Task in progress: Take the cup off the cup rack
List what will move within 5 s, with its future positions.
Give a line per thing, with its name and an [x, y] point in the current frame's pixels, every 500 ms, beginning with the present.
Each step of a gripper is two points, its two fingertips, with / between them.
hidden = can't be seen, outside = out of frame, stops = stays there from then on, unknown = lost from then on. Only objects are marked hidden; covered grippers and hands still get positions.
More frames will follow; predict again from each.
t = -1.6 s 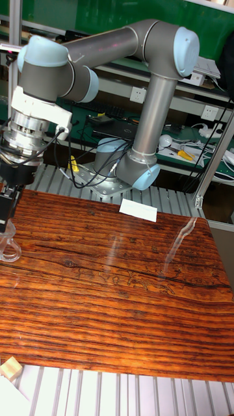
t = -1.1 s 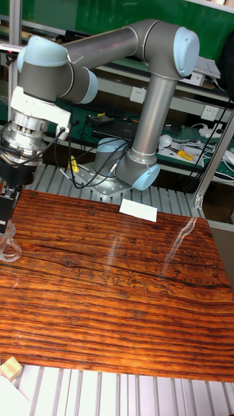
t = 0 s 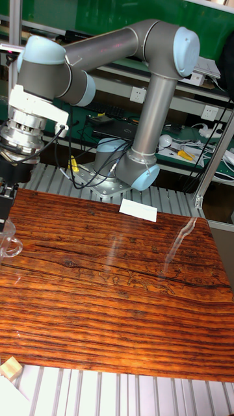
clear cup with handle: [4, 241] [4, 241] [4, 241] [4, 241] [4, 241] [4, 241] [4, 242] [4, 242] [3, 243] [3, 245] [2, 246]
black two-finger gripper: [0, 231]/[4, 218] [2, 232]/[6, 219] [3, 234]/[8, 221] [5, 236]/[9, 222] [7, 234]/[11, 221] [10, 232]/[14, 219] [9, 231]/[13, 218] [7, 230]/[12, 218] [6, 230]/[9, 218] [3, 230]/[5, 219] [1, 231]/[1, 219]

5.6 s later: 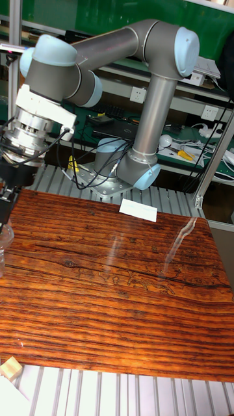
black two-finger gripper: [0, 233]/[4, 223] [1, 233]/[10, 222] [5, 233]/[21, 218] [6, 234]/[24, 217] [5, 237]/[22, 221] [4, 239]/[20, 224] [5, 242]/[24, 228] [6, 244]/[27, 233] [7, 245]/[29, 235] [7, 245]/[30, 236] [8, 245]/[30, 237]

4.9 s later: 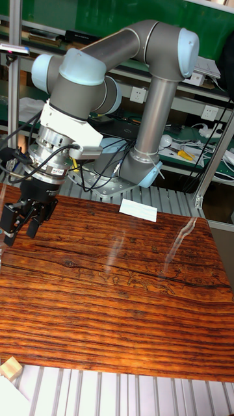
clear cup with handle: [1, 247] [1, 247] [1, 247] [1, 247] [1, 247] [1, 248] [1, 249] [1, 250] [1, 252] [1, 253] [1, 254]
black two-finger gripper: [8, 245]/[31, 236] [7, 246]/[29, 238] [7, 245]/[27, 238] [6, 244]/[26, 238] [6, 245]/[24, 239] [5, 246]/[22, 240] [5, 247]/[20, 242] [3, 245]/[16, 240] [1, 243]/[12, 239] [0, 242]/[8, 237] [0, 241]/[5, 238]

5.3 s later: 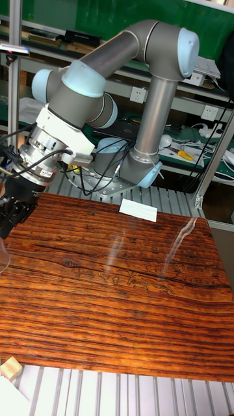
black two-finger gripper: [0, 241]/[3, 238] [0, 244]/[5, 241] [0, 247]/[6, 244] [0, 245]/[5, 242] [0, 243]/[4, 240] [0, 240]/[5, 237] [0, 236]/[13, 230] [1, 234]/[17, 228] [2, 236]/[14, 231] [2, 237]/[12, 233] [2, 239]/[8, 236]

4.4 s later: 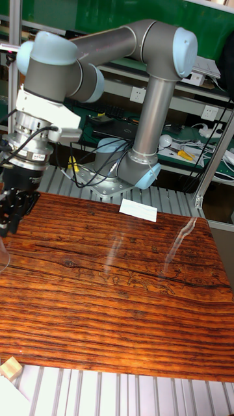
black two-finger gripper: [3, 236]/[12, 233] [2, 238]/[9, 235] [1, 241]/[5, 238] [0, 243]/[1, 240] [0, 242]/[2, 239] [0, 241]/[3, 238] [1, 239]/[4, 237] [2, 237]/[6, 235] [4, 237]/[8, 235] [6, 238]/[10, 236] [6, 236]/[11, 234]

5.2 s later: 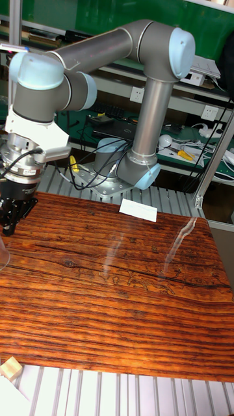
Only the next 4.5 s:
black two-finger gripper: [7, 235]/[11, 234] [4, 235]/[6, 234] [1, 235]/[2, 234] [0, 234]/[0, 232] [0, 232]/[0, 228] [0, 221]/[2, 217] [0, 210]/[5, 206] [2, 207]/[9, 204] [8, 212]/[18, 209] [11, 215]/[23, 211]

